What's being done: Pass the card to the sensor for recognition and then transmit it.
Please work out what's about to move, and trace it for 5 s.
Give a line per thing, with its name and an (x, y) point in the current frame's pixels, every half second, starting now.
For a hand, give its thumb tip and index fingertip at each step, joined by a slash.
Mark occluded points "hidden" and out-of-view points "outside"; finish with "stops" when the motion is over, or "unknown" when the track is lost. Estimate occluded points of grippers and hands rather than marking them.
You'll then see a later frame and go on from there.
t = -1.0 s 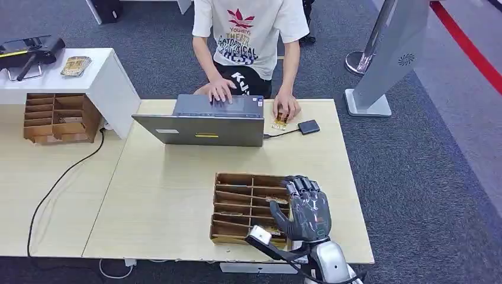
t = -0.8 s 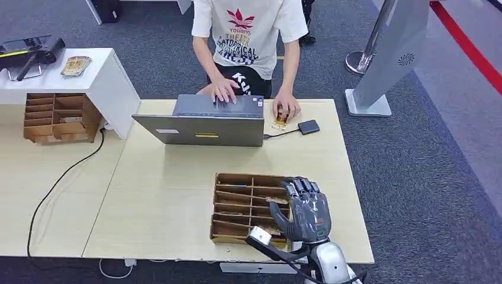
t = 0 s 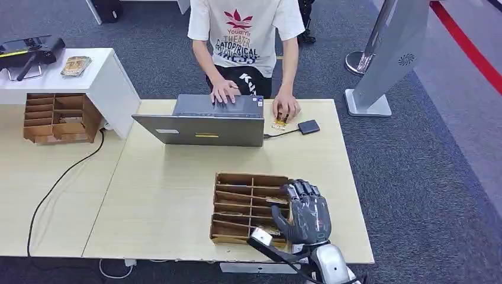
gold printed card: (278, 202) (278, 202) (282, 195) (291, 184) (300, 174) (304, 163) (287, 144) (271, 125) (257, 111) hidden hidden
robot hand: (275, 208)/(287, 187) (278, 209)/(289, 187) (286, 202)/(293, 194) (298, 192)/(306, 189) (309, 183)/(319, 184) (315, 171)/(326, 176) (297, 151)/(306, 151) (278, 132)/(287, 127) (262, 117)/(269, 106) (257, 122)/(260, 96) (252, 126)/(250, 86)
human hand on the left: (238, 88)/(234, 102) (222, 86)/(217, 100) (225, 88)/(220, 102) (221, 91)/(214, 106) (217, 95)/(208, 109) (214, 97)/(205, 112) (220, 93)/(212, 109) (225, 90)/(220, 106) (229, 87)/(225, 104) (225, 88)/(222, 104) (221, 88)/(219, 104)
human hand on the right: (275, 115)/(283, 118) (275, 115)/(283, 118) (275, 115)/(283, 118) (275, 115)/(283, 118) (275, 115)/(283, 118) (275, 115)/(283, 118) (275, 111)/(282, 116) (274, 107)/(281, 114) (271, 105)/(278, 112) (256, 106)/(263, 111) (241, 107)/(248, 111)

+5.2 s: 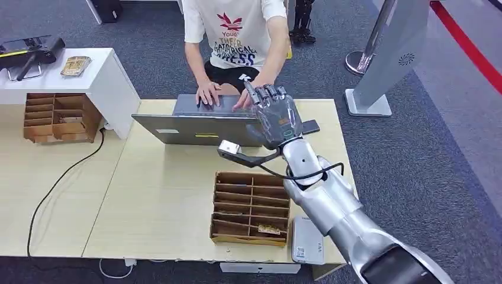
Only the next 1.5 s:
robot hand: (249, 128)/(246, 82) (250, 137)/(248, 89) (246, 140)/(246, 92) (241, 139)/(246, 89)
human hand on the right: (235, 107)/(242, 111) (212, 112)/(216, 119) (216, 116)/(220, 124) (217, 117)/(221, 125)

